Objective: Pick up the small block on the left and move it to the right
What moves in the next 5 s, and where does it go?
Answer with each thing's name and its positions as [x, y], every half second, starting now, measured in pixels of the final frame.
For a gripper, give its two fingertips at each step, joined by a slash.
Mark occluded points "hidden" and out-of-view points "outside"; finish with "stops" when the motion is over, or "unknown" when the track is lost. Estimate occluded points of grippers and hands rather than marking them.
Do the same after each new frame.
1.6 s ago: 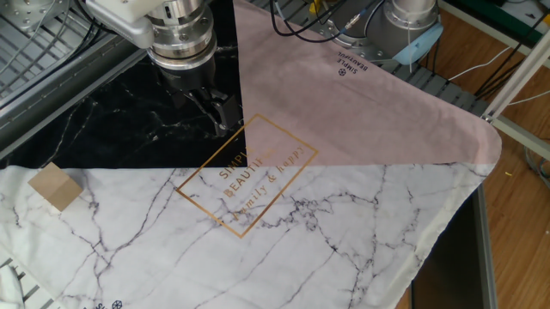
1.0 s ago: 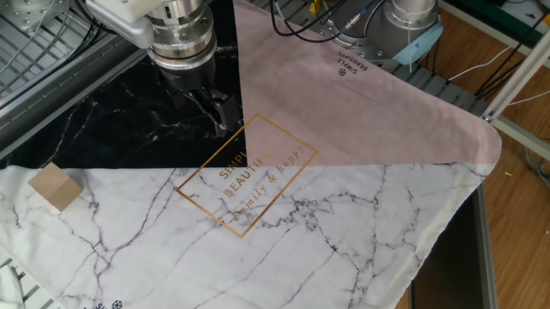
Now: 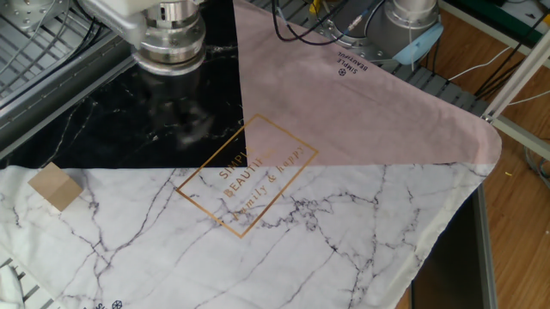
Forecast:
gripper: [172, 135]/[171, 135] [145, 144]/[144, 144] [164, 142]/[163, 142] [178, 142]/[177, 141] [168, 139]/[167, 139] [179, 142]/[179, 141] [135, 154]/[135, 154] [94, 163]/[93, 163] [98, 166]/[97, 165] [83, 180]/[59, 165] [78, 188]/[39, 164]

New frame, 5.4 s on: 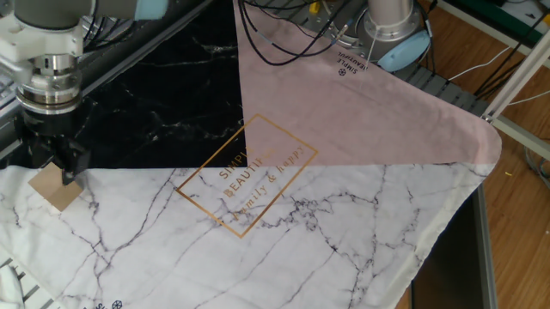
small wooden block: [55, 187] [55, 187] [55, 187] [55, 187] [55, 187] [55, 187] [55, 182] [49, 172] [46, 167] [88, 173] [114, 167]
gripper: [71, 182]/[35, 159] [63, 175]/[33, 149] [68, 190]/[41, 164] [70, 193]/[43, 168] [62, 192]/[34, 168] [64, 194]/[40, 176] [61, 185]/[60, 185] [51, 175]/[50, 174] [48, 166]/[48, 166] [79, 169]/[79, 168] [116, 166]/[116, 165]

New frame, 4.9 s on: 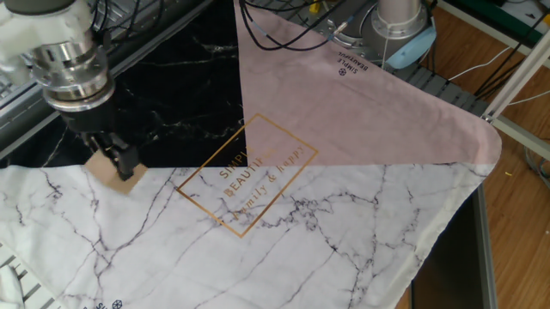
small wooden block: [115, 171] [116, 157] [135, 163] [160, 179] [202, 233] [224, 264] [233, 267] [228, 270] [238, 275] stops
gripper: [113, 168]/[113, 168] [111, 154]/[111, 154] [118, 150]/[117, 150] [157, 172]/[156, 172] [198, 223]/[197, 222] [225, 262]/[225, 262] [237, 268]/[237, 268] [234, 273]/[224, 259] [246, 290]/[218, 253] [243, 292]/[214, 255] [216, 271]/[215, 270]

